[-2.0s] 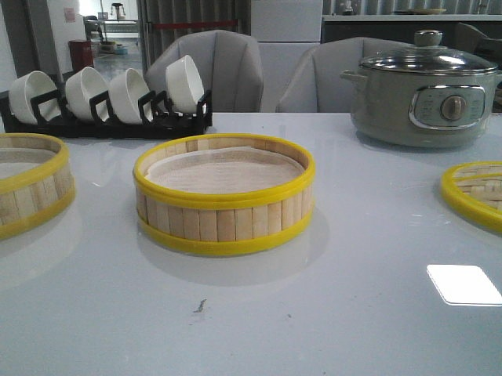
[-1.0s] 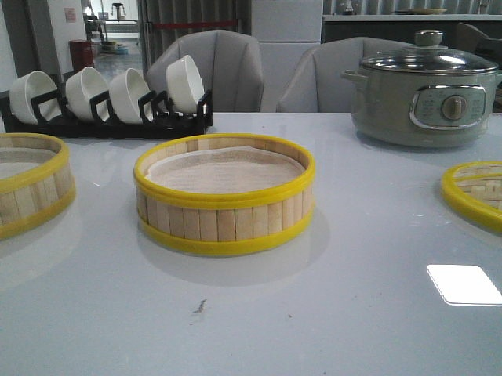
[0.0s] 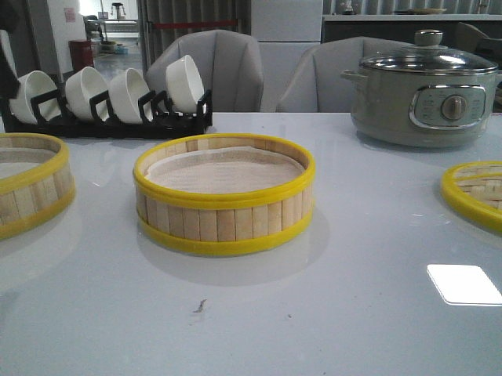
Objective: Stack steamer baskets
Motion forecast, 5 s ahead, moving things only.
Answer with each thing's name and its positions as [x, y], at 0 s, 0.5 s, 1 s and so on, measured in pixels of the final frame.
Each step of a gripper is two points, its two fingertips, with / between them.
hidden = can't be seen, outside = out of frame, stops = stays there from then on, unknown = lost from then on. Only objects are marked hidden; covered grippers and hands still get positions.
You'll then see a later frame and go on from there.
yellow-rimmed bamboo steamer basket: [28, 184] [28, 184] [29, 185] [38, 175] [89, 117] [167, 132] [231, 146] [220, 146] stops
left gripper: [0, 96]/[14, 97] [34, 147]/[82, 147] [42, 177]/[88, 182] [75, 164]/[90, 166] [154, 97]/[170, 100] [239, 126]/[257, 128] [310, 150]/[328, 152] [297, 146]/[313, 149] [293, 138]/[313, 142] [274, 94]/[316, 101] outside

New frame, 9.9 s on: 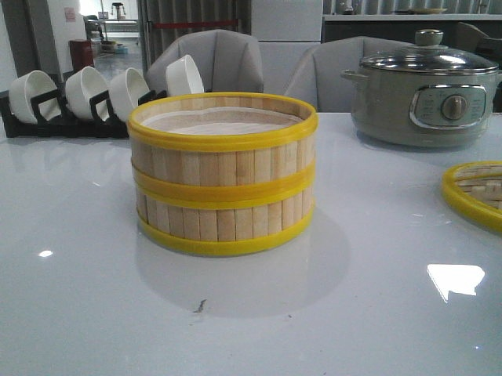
yellow-rimmed woven steamer lid: [480, 194] [480, 194] [475, 178] [431, 102] [301, 82] [233, 87] [221, 103] [219, 108] [220, 110] [219, 109] [220, 102]
right gripper: outside outside [500, 146]/[500, 146] [439, 74]/[461, 71] [298, 51]/[320, 48] [225, 54]/[247, 51] [211, 71]/[233, 68] [208, 78]/[229, 74] [208, 81]/[229, 77] [208, 80]/[229, 76] [209, 72]/[231, 68]

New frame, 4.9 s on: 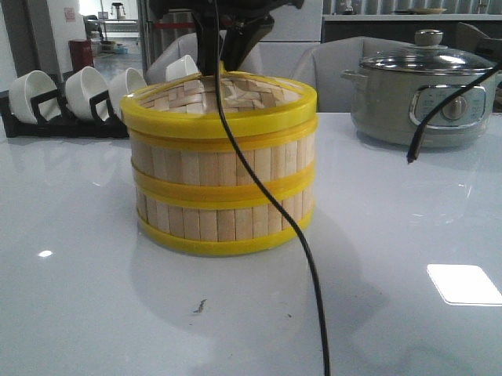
yellow-rimmed woven steamer lid: [219, 104] [227, 89] [225, 92] [222, 95] [221, 103] stops
right gripper: [208, 74]/[230, 70] [216, 60]/[238, 56] [213, 63]/[236, 59] [211, 65]/[234, 62] [210, 76]/[232, 72] [207, 81]/[240, 76] outside outside outside outside outside

